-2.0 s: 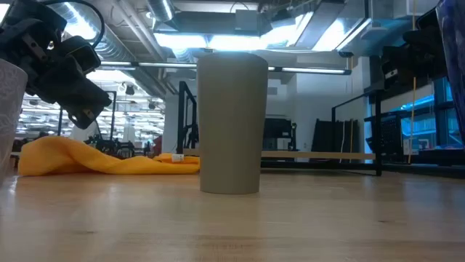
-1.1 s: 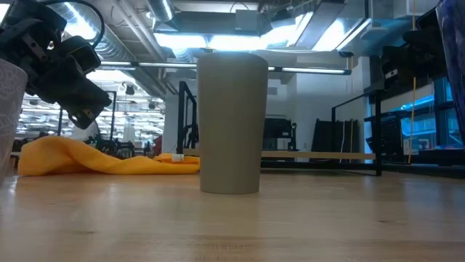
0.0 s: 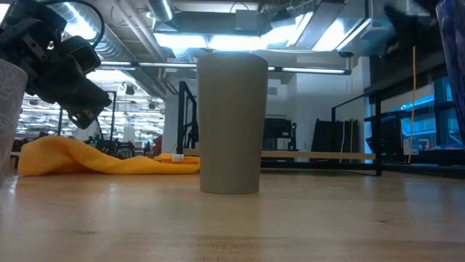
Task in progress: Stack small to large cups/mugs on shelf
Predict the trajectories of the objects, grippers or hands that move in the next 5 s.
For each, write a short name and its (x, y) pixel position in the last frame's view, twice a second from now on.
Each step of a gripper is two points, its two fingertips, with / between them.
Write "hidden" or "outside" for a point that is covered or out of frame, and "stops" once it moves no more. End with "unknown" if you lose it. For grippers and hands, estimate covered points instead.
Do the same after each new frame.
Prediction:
robot's right gripper: outside/(393, 2) outside outside outside outside outside outside outside outside outside outside

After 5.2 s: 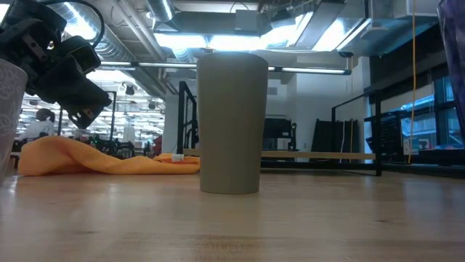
purple faceted tumbler: (455, 65) (455, 65) (455, 65) (454, 68) (450, 87) (441, 95) (404, 77) (359, 68) (333, 79) (322, 91) (321, 104)
robot's right gripper: outside outside outside outside outside outside (407, 57)/(407, 57) (356, 50)/(356, 50) (338, 64)/(338, 64) (333, 78)/(333, 78) (328, 90)/(328, 90)

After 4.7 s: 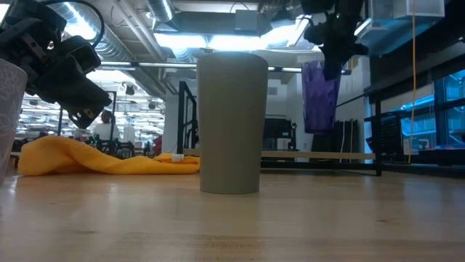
purple faceted tumbler: (320, 96) (321, 111) (320, 116) stops
robot's right gripper: (330, 83)/(330, 83) (327, 96)/(327, 96) (327, 103)/(329, 103) (325, 99)/(332, 101) (315, 56)/(322, 61) (310, 21)/(315, 30) (295, 18)/(300, 31) (263, 41)/(269, 57) (244, 53)/(251, 68) (233, 72)/(241, 85) (234, 85)/(242, 95)

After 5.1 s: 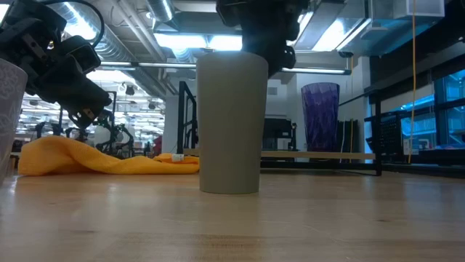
tall beige cup: (231, 122) (240, 119) (254, 119) (251, 92) (252, 75) (262, 90) (270, 101) (269, 106) (266, 110) (269, 114) (273, 121)
robot's left gripper: (108, 103)/(105, 99) (108, 103)/(106, 99) (108, 103)/(105, 99) (108, 103)/(106, 99) (108, 103)/(106, 99) (108, 103)/(105, 99) (108, 103)/(106, 99) (108, 103)/(106, 99) (133, 79)/(132, 76) (135, 71)/(133, 68) (135, 71)/(133, 68)
robot's right gripper: (236, 87)/(243, 96) (246, 105)/(253, 112) (250, 107)/(250, 107) (242, 71)/(242, 71) (255, 65)/(255, 65) (269, 81)/(269, 81) (274, 96)/(274, 96) (272, 95)/(272, 95) (269, 100)/(269, 100) (273, 106)/(273, 106) (274, 106)/(276, 107)

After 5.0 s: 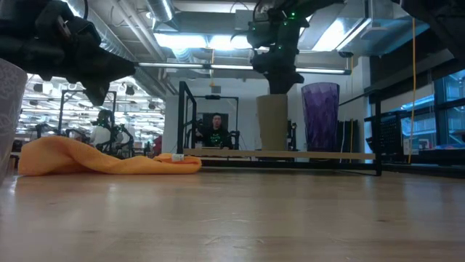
robot's left gripper: (135, 71)/(133, 68) (135, 70)/(134, 67) (138, 47)/(136, 43) (140, 41)/(139, 37) (120, 45)/(120, 42) (37, 37)/(39, 29) outside outside outside outside outside
robot's right gripper: (274, 106)/(276, 107) (276, 103)/(280, 104) (262, 72)/(266, 74) (258, 57)/(261, 60) stops

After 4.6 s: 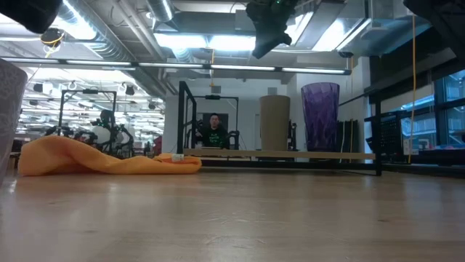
white patterned mug: (10, 116) (11, 117) (17, 113) (49, 89) (118, 51) (174, 40) (208, 68) (226, 88) (230, 105) (227, 117) (225, 123)
robot's left gripper: outside outside outside (14, 82)/(15, 82) (105, 53)/(105, 52) (159, 38)/(159, 38) (194, 62)/(194, 62) (208, 85)/(208, 85) (215, 101)/(215, 100) (207, 107)/(208, 107) (208, 113)/(208, 113)
robot's right gripper: (256, 56)/(259, 58) (256, 56)/(259, 59) (255, 56)/(258, 58) (271, 60)/(273, 62) (274, 27)/(277, 30) (272, 17)/(276, 20) outside outside outside outside outside

